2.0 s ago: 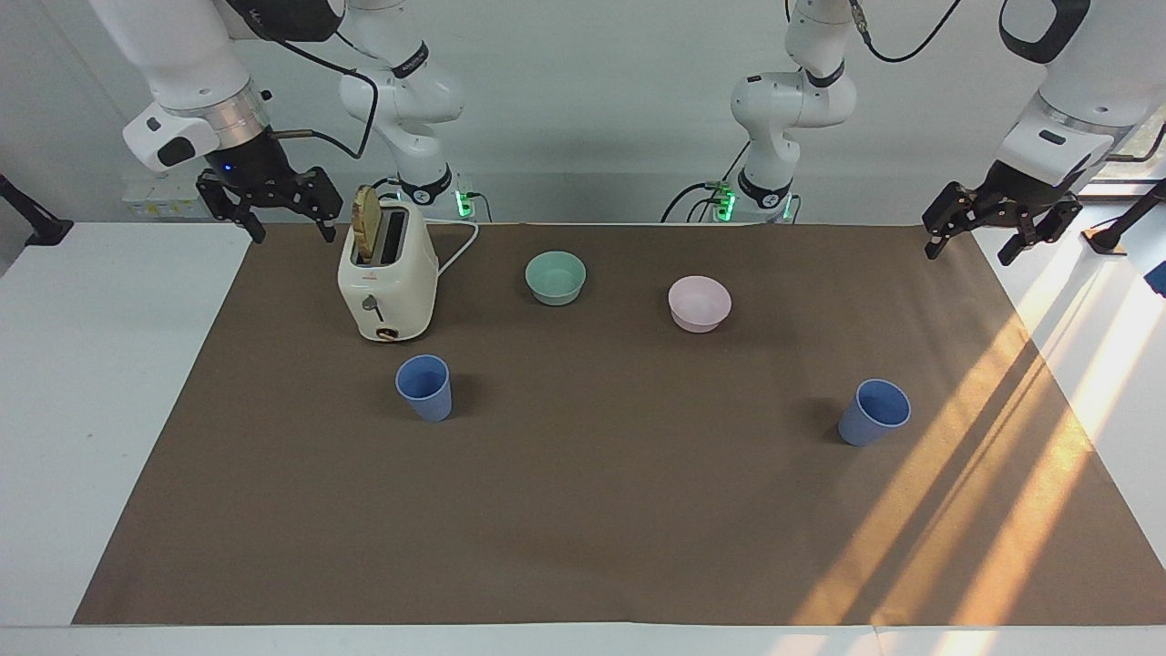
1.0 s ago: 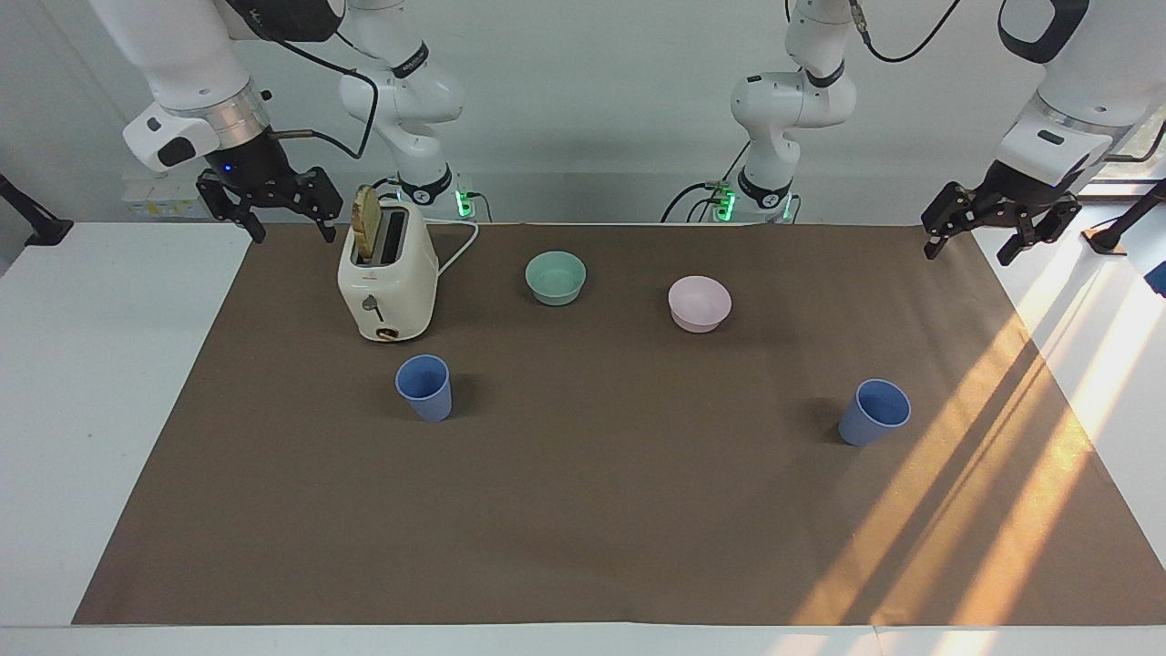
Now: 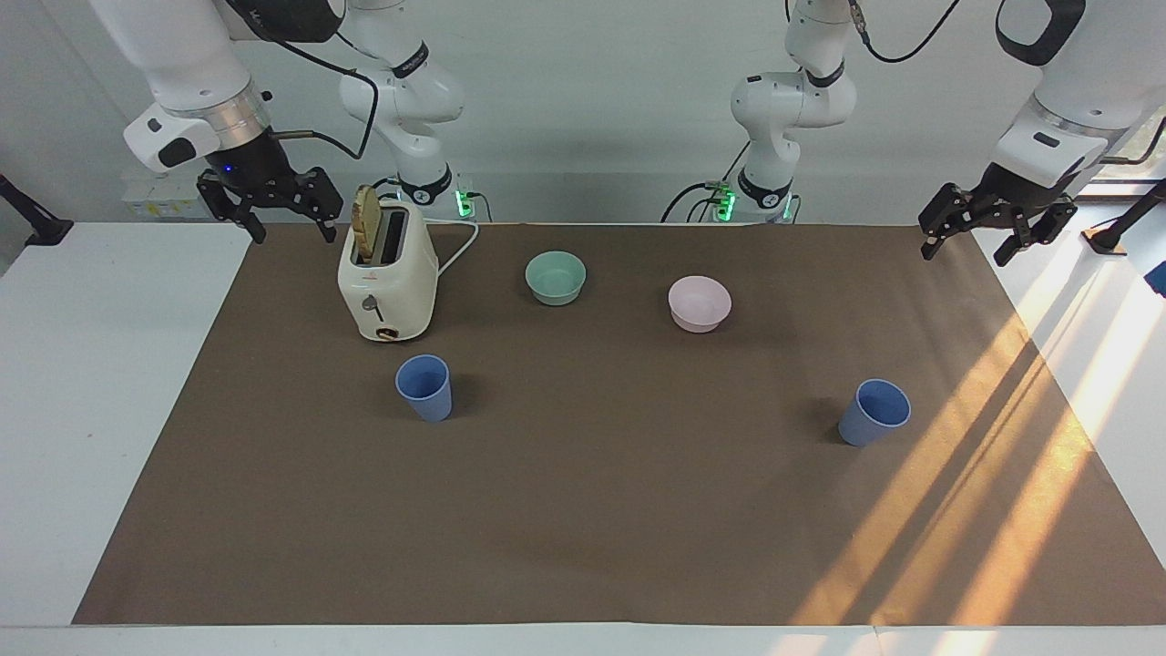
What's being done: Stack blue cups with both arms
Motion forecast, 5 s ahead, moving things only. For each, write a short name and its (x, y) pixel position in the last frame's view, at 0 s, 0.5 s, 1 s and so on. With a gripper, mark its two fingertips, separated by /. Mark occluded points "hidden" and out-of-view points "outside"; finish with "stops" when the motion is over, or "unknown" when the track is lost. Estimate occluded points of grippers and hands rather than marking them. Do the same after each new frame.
blue cup: (874, 412) (874, 412) (874, 412) (874, 412) (874, 412) (874, 412) (874, 412) (874, 412) (874, 411) (872, 409) (847, 401)
robot's left gripper: (931, 255)/(1000, 259) (931, 255)/(999, 259) (931, 254)/(1000, 259) (929, 254)/(997, 259) (928, 254)/(997, 259) (929, 255)/(998, 260) (930, 284)/(998, 288) (915, 362)/(979, 366) (896, 408)/(954, 411) (891, 414)/(910, 416) (889, 404)/(892, 404)

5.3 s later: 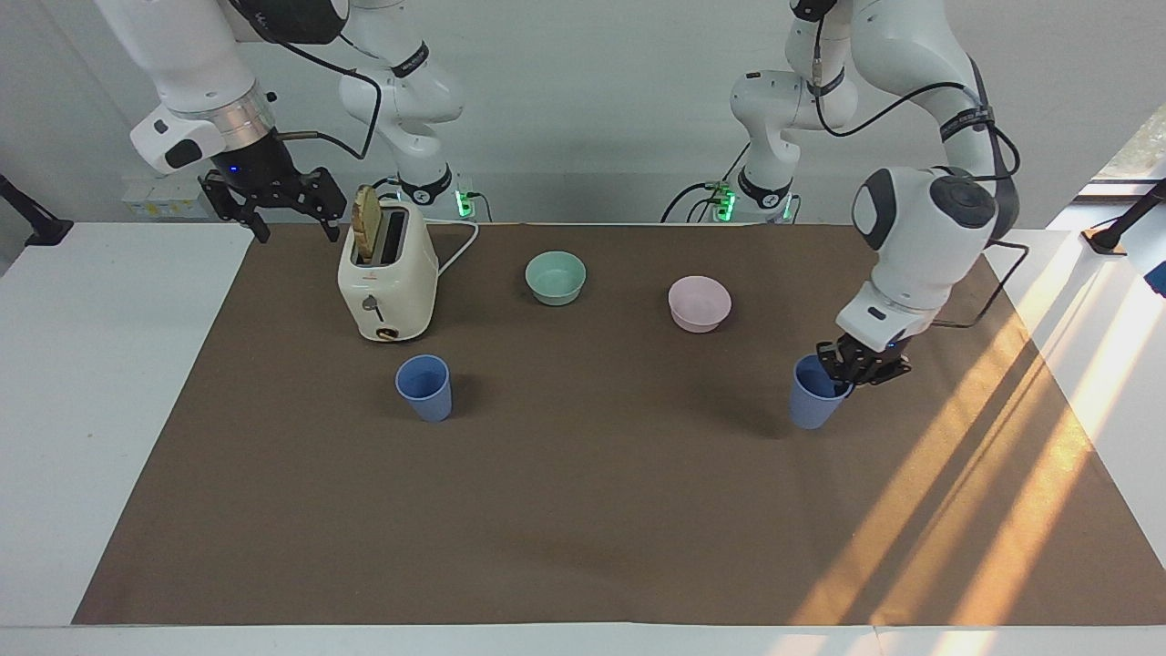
blue cup: (820, 392) (714, 375) (609, 348) stops
blue cup: (425, 386) (425, 386) (425, 386) (425, 386) (425, 386) (425, 386) (425, 386) (425, 386) (425, 386) (436, 371) (499, 339)
robot's left gripper: (840, 394)/(843, 395) (690, 367)/(693, 367) (629, 351)/(632, 351) (618, 348)/(652, 353) (707, 338)/(762, 346) (826, 310)/(888, 320) (900, 274)/(968, 282) (894, 274)/(961, 282) (904, 267)/(971, 274) (908, 266)/(975, 272) (917, 263)/(984, 269)
robot's right gripper: (267, 238)/(332, 237) (267, 238)/(332, 237) (267, 238)/(332, 237) (267, 238)/(332, 237) (269, 249)/(333, 249) (306, 304)/(368, 301) (353, 376)/(409, 371) (361, 382)/(415, 377) (393, 385)/(410, 383) (405, 380)/(408, 380) (457, 331)/(460, 331)

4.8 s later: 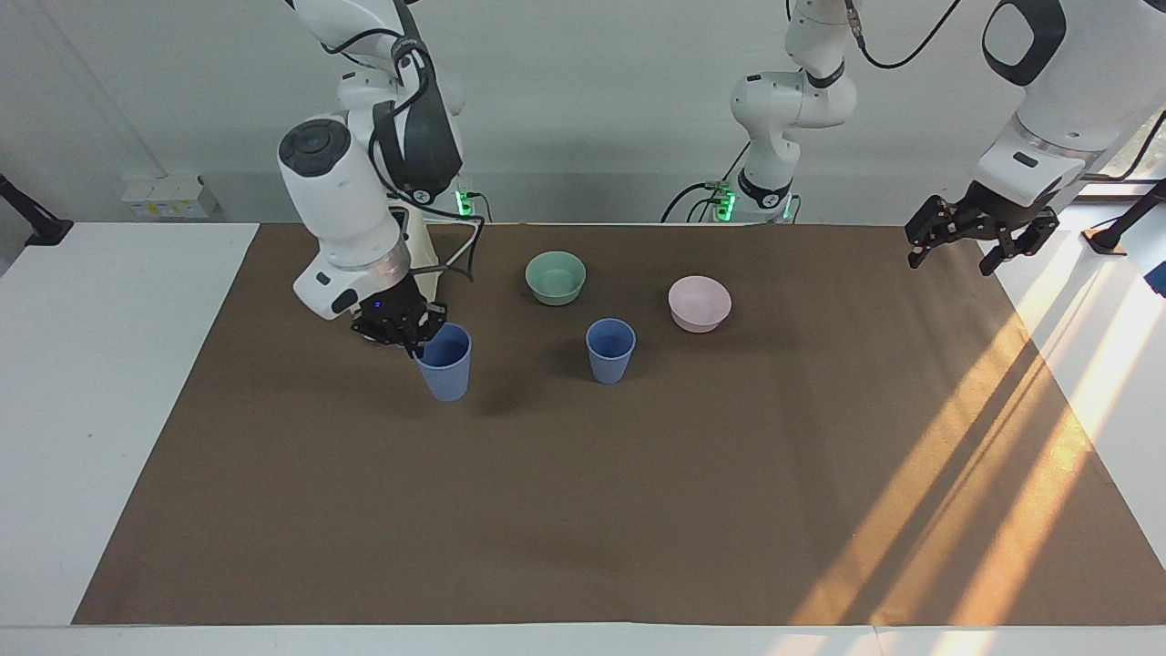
blue cup: (443, 361) (564, 313) (610, 308) (612, 317) (613, 317) (607, 341) stops
robot's right gripper: (416, 354)/(418, 353) (535, 301)/(538, 300) (583, 297)/(585, 297) (585, 306)/(587, 306) (589, 304)/(592, 304) (578, 305)/(602, 306) (552, 301)/(607, 304) (385, 250)/(452, 247) (213, 183)/(283, 182) (226, 224)/(291, 226) (258, 237)/(322, 240)

